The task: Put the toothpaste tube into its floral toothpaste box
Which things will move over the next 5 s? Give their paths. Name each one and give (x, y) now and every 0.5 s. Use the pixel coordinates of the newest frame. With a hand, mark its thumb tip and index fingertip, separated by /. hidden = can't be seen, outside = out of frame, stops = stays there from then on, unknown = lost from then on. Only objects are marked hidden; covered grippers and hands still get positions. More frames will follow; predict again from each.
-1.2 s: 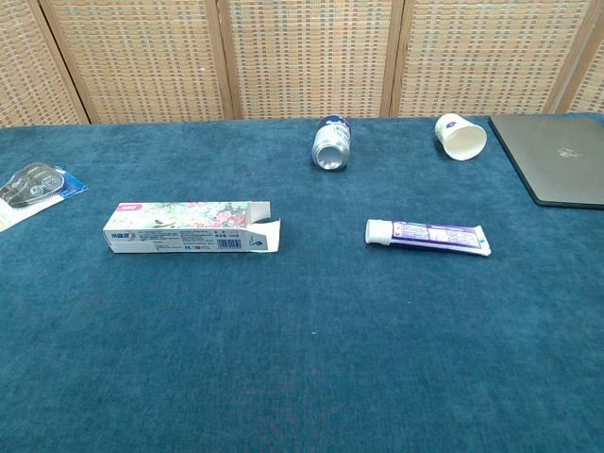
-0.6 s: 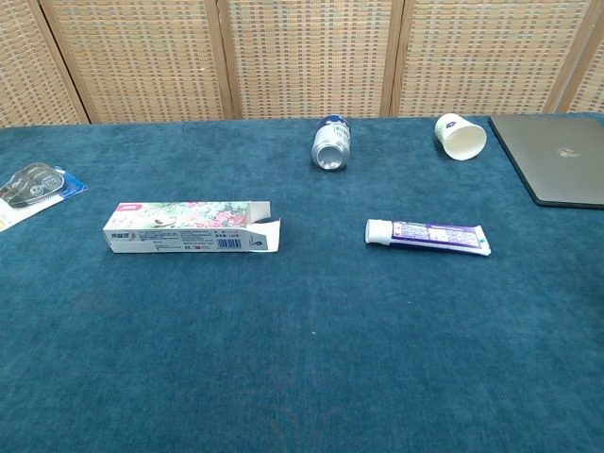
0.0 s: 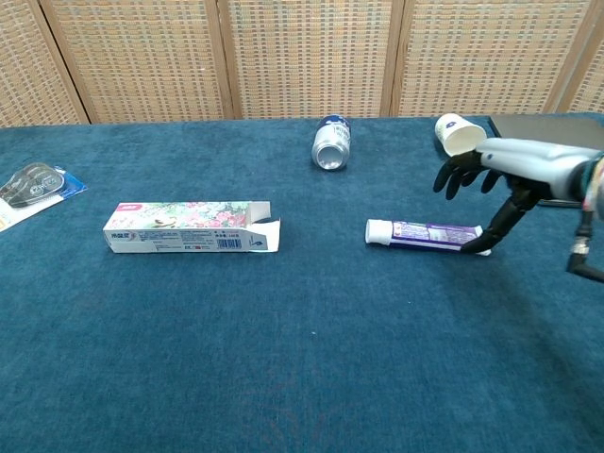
purple and white toothpaste tube: (428, 236) (428, 236) (429, 235) (446, 211) (492, 161) (541, 125) (555, 87) (561, 51) hidden hidden hidden
floral toothpaste box: (190, 227) (190, 227) (190, 227) (190, 227) (190, 227) (190, 228) (203, 210) (263, 145) (343, 82) (362, 69) (358, 58)
left robot hand: outside outside outside outside (52, 185)/(72, 109) (157, 245)/(202, 176) (177, 231)/(197, 187) (234, 180)/(242, 129) (314, 129)/(317, 72) (337, 116)/(340, 57) (335, 107)/(339, 44)
right robot hand: (462, 249)/(436, 191) (433, 254)/(421, 210) (434, 249)/(426, 216) (450, 222)/(446, 197) (497, 174)/(494, 146) (550, 139)/(546, 107) (570, 100)/(563, 67) (580, 64)/(573, 28) outside outside outside

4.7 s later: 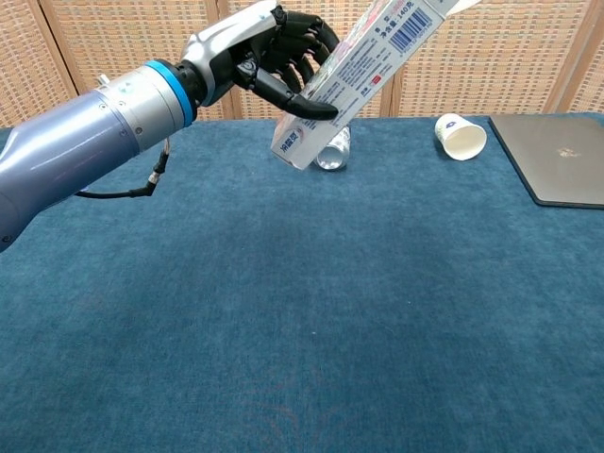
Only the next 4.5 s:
floral toothpaste box: (361, 66) (357, 53) (364, 61) (370, 72) (366, 69) (381, 72) (366, 68) (281, 119) (237, 176) (243, 226)
left robot hand: (336, 113)/(340, 53) (334, 103)/(339, 38) (341, 113)/(346, 47) (346, 124)/(350, 56) (342, 120)/(345, 53) (358, 124)/(361, 57) (342, 118)/(346, 54) (251, 160)/(263, 103) (211, 207)/(226, 157) (215, 231)/(248, 149)

